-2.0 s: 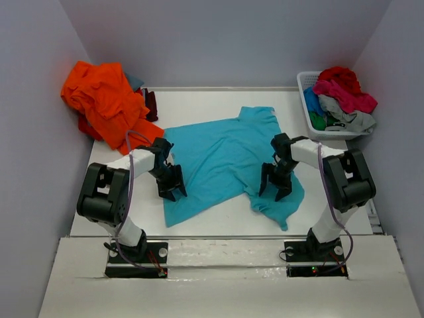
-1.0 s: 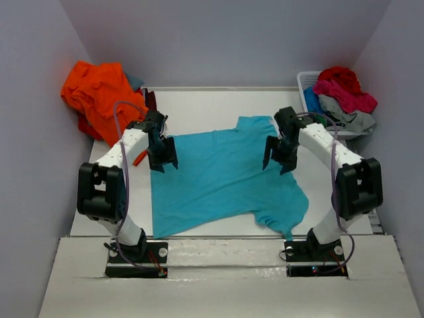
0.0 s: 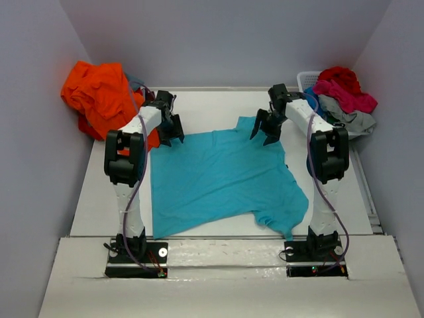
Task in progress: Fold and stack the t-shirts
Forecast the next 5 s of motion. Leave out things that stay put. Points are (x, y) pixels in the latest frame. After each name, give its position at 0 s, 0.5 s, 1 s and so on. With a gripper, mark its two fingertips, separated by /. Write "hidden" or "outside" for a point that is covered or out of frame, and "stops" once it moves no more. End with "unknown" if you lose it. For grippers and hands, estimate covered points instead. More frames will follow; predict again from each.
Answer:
orange t-shirt: (109, 107) (109, 107) (107, 108) (106, 109) (104, 109) stops
robot's left gripper: (171, 145)/(182, 142) (167, 132)/(177, 127) (158, 137)/(169, 132) (147, 144)/(158, 139) (137, 145)/(147, 138) (127, 150)/(136, 141) (124, 151)/(132, 142) (126, 148)/(134, 139) (149, 137)/(160, 131) (161, 136)/(171, 131) (155, 138)/(165, 132)
robot's right gripper: (251, 139)/(263, 144) (249, 151)/(261, 157) stops

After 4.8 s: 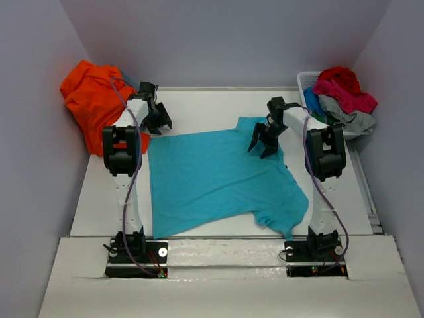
grey-blue t-shirt: (120, 93) (118, 94) (116, 95) (115, 96) (112, 101) stops
robot's left gripper: (161, 134)/(170, 128) (147, 143)/(157, 136) (136, 143)/(144, 134) (131, 146)/(139, 136) (145, 134)/(154, 127) (157, 135)/(167, 130) (156, 142)/(166, 137) (155, 143)/(165, 138) stops
robot's right gripper: (250, 152)/(262, 157) (250, 152)/(262, 158) (250, 152)/(262, 158) (250, 152)/(262, 158) (250, 152)/(262, 158) (253, 143)/(265, 148) (255, 131)/(267, 136) (266, 114)/(278, 121) (266, 118)/(276, 124) (269, 120)/(271, 121) (273, 120)/(273, 120)

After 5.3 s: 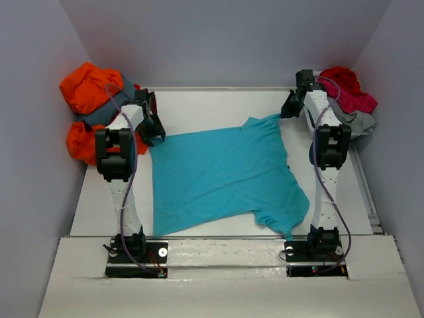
turquoise t-shirt: (227, 174) (233, 172) (233, 172) (233, 172) (233, 172) (233, 171) (233, 168) (231, 165) (226, 161) (225, 161) (227, 169)
robot's left gripper: (153, 145)/(163, 140) (151, 143)/(162, 139) (154, 133)/(165, 130) (157, 135)/(167, 131) (161, 133)/(167, 131) (166, 131)/(166, 131) (165, 125)/(165, 125) (164, 119)/(164, 119) (159, 114)/(159, 114) (158, 109)/(158, 109) (163, 133)/(163, 133)
robot's right gripper: (283, 117)/(283, 117) (286, 112)/(286, 112) (284, 115)/(284, 115) (283, 115)/(283, 115) (283, 115)/(283, 115) (282, 115)/(282, 115) (283, 99)/(283, 99) (282, 99)/(282, 99) (282, 99)/(282, 99) (285, 103)/(285, 103) (285, 121)/(285, 121)

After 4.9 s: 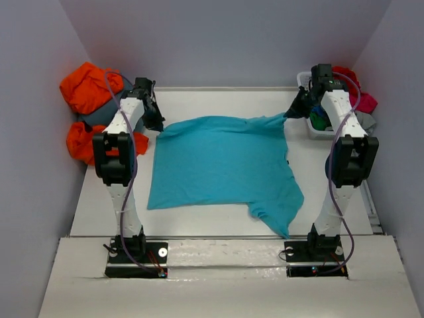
turquoise t-shirt: (227, 168) (228, 173) (229, 175) stops
robot's left gripper: (162, 130)/(162, 130) (164, 137)/(164, 137) (166, 147)/(166, 147) (164, 148)/(164, 148) (156, 147)/(156, 147) (154, 151)/(154, 151) (152, 153)/(152, 153) (152, 156)/(160, 152) (155, 144)/(163, 140) (166, 140)/(173, 136) (169, 160)/(177, 157)
robot's right gripper: (285, 116)/(285, 116) (285, 132)/(285, 132) (285, 144)/(285, 144) (287, 148)/(287, 148) (292, 153)/(292, 153) (293, 158)/(293, 158) (294, 159)/(294, 159) (293, 158)/(296, 160) (291, 155)/(297, 159) (289, 139)/(294, 142) (286, 139)/(291, 142)

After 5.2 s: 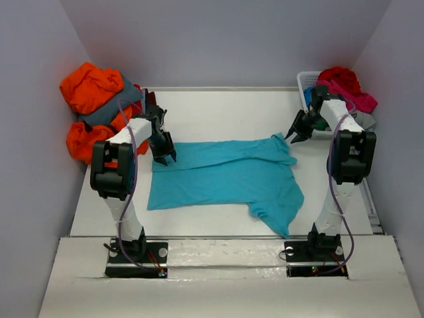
robot's left gripper: (168, 164)/(176, 161) (168, 159)/(176, 155) (170, 157)/(178, 154) stops
robot's right gripper: (285, 139)/(290, 142) (281, 140)/(286, 143) (278, 137)/(283, 139) (269, 155)/(274, 158) (269, 143)/(273, 145) (265, 147)/(270, 149) (262, 147)/(267, 150) (266, 159)/(271, 161) (263, 172)/(269, 174) (258, 163)/(263, 165) (266, 159)/(272, 162)

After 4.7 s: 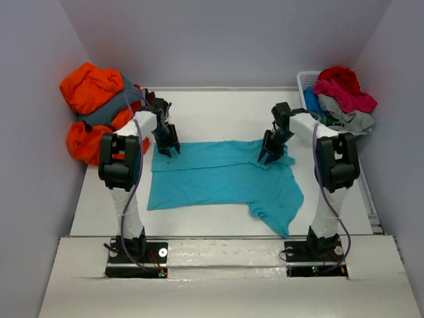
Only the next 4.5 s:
robot's right gripper: (259, 161)/(264, 164) (268, 162)/(274, 165) (266, 166)/(271, 170) (266, 168)/(268, 169) (264, 167)/(264, 167) (259, 159)/(259, 159) (255, 165)/(255, 165) (254, 167)/(261, 170) (255, 138)/(260, 140) (273, 125)/(278, 128)

